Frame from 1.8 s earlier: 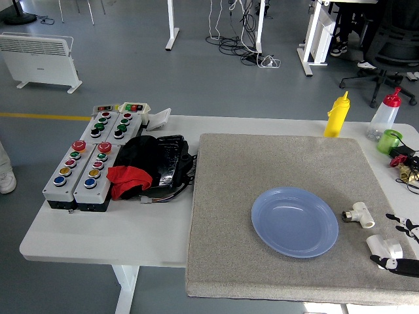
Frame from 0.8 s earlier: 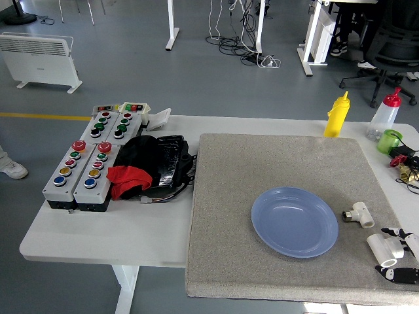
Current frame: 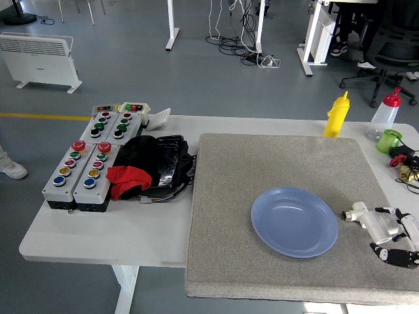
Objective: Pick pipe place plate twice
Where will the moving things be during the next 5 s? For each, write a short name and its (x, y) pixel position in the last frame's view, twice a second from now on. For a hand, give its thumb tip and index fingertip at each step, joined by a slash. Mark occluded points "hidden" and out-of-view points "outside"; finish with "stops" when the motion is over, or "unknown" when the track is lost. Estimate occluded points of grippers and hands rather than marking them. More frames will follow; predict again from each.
large white T-shaped pipe fitting: (378, 226) (318, 202) (313, 204) (308, 207) stops
white pipe tee with metal valve: (359, 215) (359, 215) hidden hidden (359, 215) (359, 215) (359, 214) (360, 214) (362, 207) (339, 205) (314, 209)
five-fingered robot hand: (371, 245)/(375, 209) (312, 221)/(312, 185) (312, 221)/(306, 190) (318, 214)/(315, 179) (338, 213)/(342, 173) (357, 225)/(360, 187) (358, 226)/(358, 193) (359, 222)/(354, 199) (363, 216)/(356, 194) (341, 215)/(331, 191) (317, 218)/(303, 193)

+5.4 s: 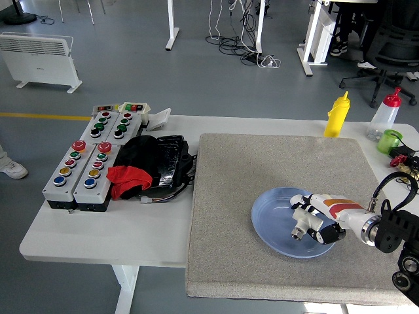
white pipe tee with metal valve: (306, 223) (302, 229) (299, 232) stops
five-fingered robot hand: (309, 230)/(292, 207) (306, 230)/(289, 203) (312, 203)/(300, 171) (328, 170)/(322, 140) (344, 159)/(337, 135) (344, 158)/(338, 136) (346, 159)/(339, 137) (362, 157)/(365, 135) (396, 161)/(410, 135) (410, 162)/(418, 144) (407, 164)/(418, 147)

